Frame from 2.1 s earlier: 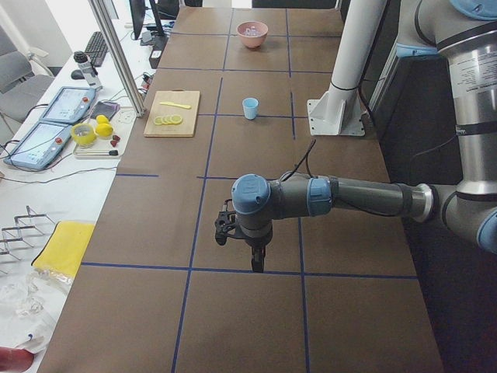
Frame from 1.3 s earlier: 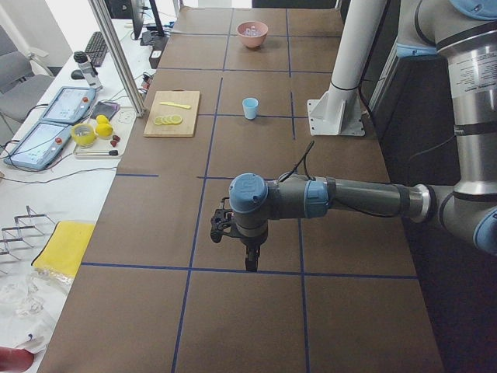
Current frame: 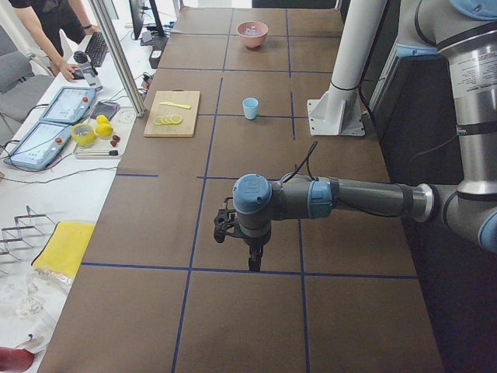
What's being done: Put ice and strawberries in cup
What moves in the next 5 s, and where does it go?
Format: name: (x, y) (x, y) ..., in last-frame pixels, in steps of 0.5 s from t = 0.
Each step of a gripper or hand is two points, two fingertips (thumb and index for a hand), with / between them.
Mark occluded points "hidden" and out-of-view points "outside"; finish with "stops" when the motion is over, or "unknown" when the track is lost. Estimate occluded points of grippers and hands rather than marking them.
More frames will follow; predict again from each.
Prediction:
left gripper (background arm): outside outside outside outside (256, 18)/(256, 15) (255, 22)/(256, 19) (254, 27)/(256, 24) stops
hand in image on the left: (76, 70)/(75, 78) (76, 69)/(76, 76) (76, 68)/(76, 75) (76, 69)/(76, 75) (76, 69)/(75, 75) (76, 69)/(75, 75) (78, 66)/(78, 72) (91, 41)/(96, 47) (89, 44)/(93, 51) (82, 58)/(83, 64) (76, 68)/(75, 75)

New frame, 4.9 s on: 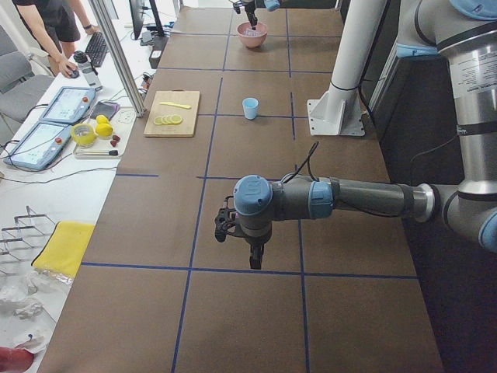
clear ice cube: (255, 32) (254, 29) (254, 27) (254, 30) (252, 55) (251, 74) (249, 93) (249, 102) (250, 103) hidden hidden
right gripper (foreground arm): (256, 269)/(256, 265) (256, 268)/(256, 264) (256, 267)/(256, 263) (255, 266)/(255, 262) (255, 265)/(255, 261) (255, 264)/(255, 260) (255, 262)/(255, 259) (255, 261)/(255, 258) (255, 261)/(255, 257) (254, 260)/(254, 256) (253, 257)/(253, 253)
left gripper (background arm): (254, 30)/(255, 28) (254, 28)/(254, 26) (254, 26)/(254, 25) (254, 30)/(254, 29) (252, 56)/(252, 54) (251, 75)/(251, 73) (249, 94)/(250, 92) (249, 103)/(250, 100) (248, 96)/(250, 93) (247, 77)/(249, 72) (248, 53)/(249, 48)
hand in image on the left: (76, 68)/(75, 75) (76, 68)/(75, 74) (76, 68)/(75, 74) (79, 61)/(80, 68) (94, 36)/(100, 42) (85, 45)/(89, 52) (77, 54)/(78, 61) (75, 64)/(74, 70) (76, 68)/(75, 75) stops

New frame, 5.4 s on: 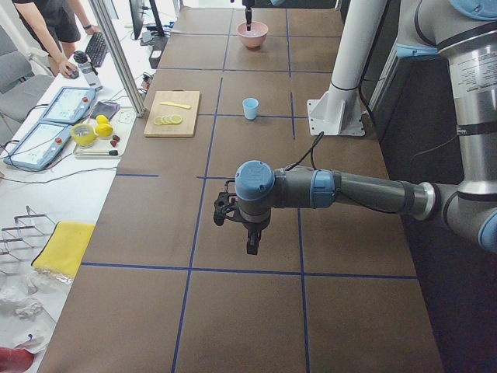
right gripper (foreground arm): (252, 254)/(252, 250) (252, 259)/(252, 255) (253, 262)/(253, 258) (255, 265)/(255, 261) (257, 266)/(257, 262) (259, 265)/(259, 262) (260, 265)/(260, 261) stops
left gripper (background arm): (248, 31)/(249, 27) (249, 20)/(250, 17) outside outside outside outside (248, 15)/(248, 12) (252, 26)/(252, 23) (253, 31)/(253, 28) (253, 33)/(254, 31) (253, 35)/(254, 33)
hand in image on the left: (76, 68)/(75, 75) (78, 63)/(79, 69) (83, 51)/(86, 57) (83, 52)/(86, 58) (77, 66)/(77, 72) (81, 60)/(83, 66) (87, 49)/(92, 55) (79, 64)/(80, 70) (77, 69)/(76, 75) (76, 69)/(76, 75) (71, 65)/(70, 71)

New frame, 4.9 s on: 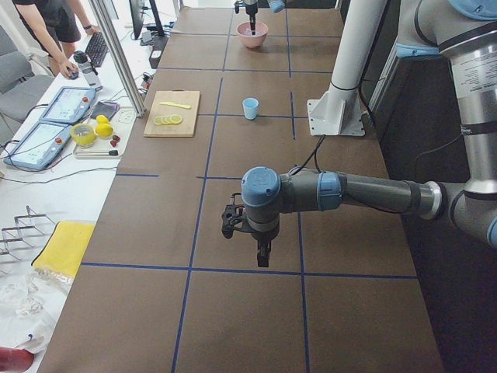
clear ice cube: (253, 34) (253, 34) (253, 34) (254, 32) (255, 36) (256, 48) (256, 60) (253, 80) (249, 98) (250, 100) hidden
left gripper (background arm): (253, 35)/(254, 33) (253, 35)/(254, 33) (253, 35)/(254, 33) (254, 33)/(254, 31) (255, 36)/(255, 34) (255, 48)/(256, 46) (255, 60)/(258, 58) (251, 81)/(254, 78) (248, 98)/(251, 96) (249, 101)/(252, 98) (248, 92)/(251, 89)
hand in image on the left: (76, 69)/(75, 75) (54, 50)/(53, 57) (33, 32)/(33, 39) (35, 23)/(35, 30) (38, 20)/(38, 26) (42, 26)/(42, 33) (45, 33)/(46, 39) (55, 30)/(55, 36) (64, 27)/(63, 33) stops
hand in image on the right: (91, 34)/(99, 32) (89, 33)/(97, 31) (88, 30)/(96, 29) (85, 13)/(91, 13) (84, 2)/(88, 4) (83, 5)/(87, 7) (82, 7)/(87, 11) outside outside outside outside

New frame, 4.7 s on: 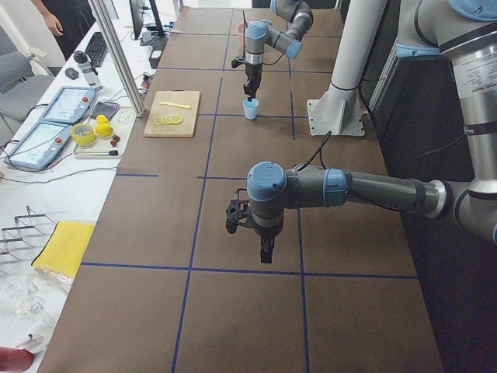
left gripper (background arm): (249, 102)/(252, 99) (248, 82)/(250, 79) (246, 62)/(248, 58) (245, 43)/(247, 39) (248, 29)/(249, 26) stops

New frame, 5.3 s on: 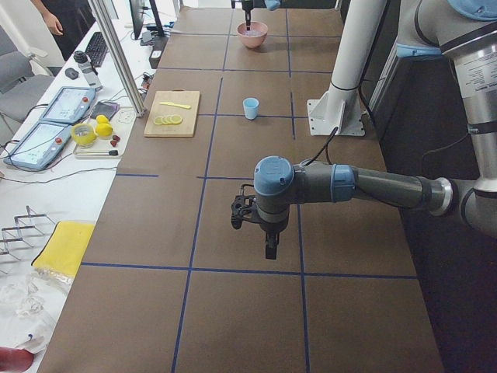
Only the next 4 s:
clear ice cube: (248, 30) (248, 23) (247, 36) (250, 64) (253, 87) (251, 93) (249, 99) hidden hidden
right gripper (foreground arm): (271, 259)/(271, 255) (271, 259)/(271, 255) (271, 258)/(271, 254) (271, 257)/(271, 253) (271, 256)/(271, 252) (271, 255)/(271, 251) (271, 254)/(271, 251) (267, 251)/(268, 247) (264, 248)/(265, 244)
left gripper (background arm): (248, 30)/(248, 29) (248, 23)/(249, 21) (247, 37)/(249, 34) (250, 65)/(252, 62) (252, 87)/(255, 85) (250, 93)/(253, 91) (248, 97)/(252, 95) (247, 86)/(253, 84) (246, 76)/(254, 72)
hand in image on the left: (62, 29)/(61, 34) (62, 29)/(61, 34) (61, 28)/(60, 34) (60, 28)/(59, 33) (59, 28)/(58, 33) (59, 28)/(59, 33) (60, 29)/(59, 34) (58, 34)/(57, 39) (57, 38)/(55, 44)

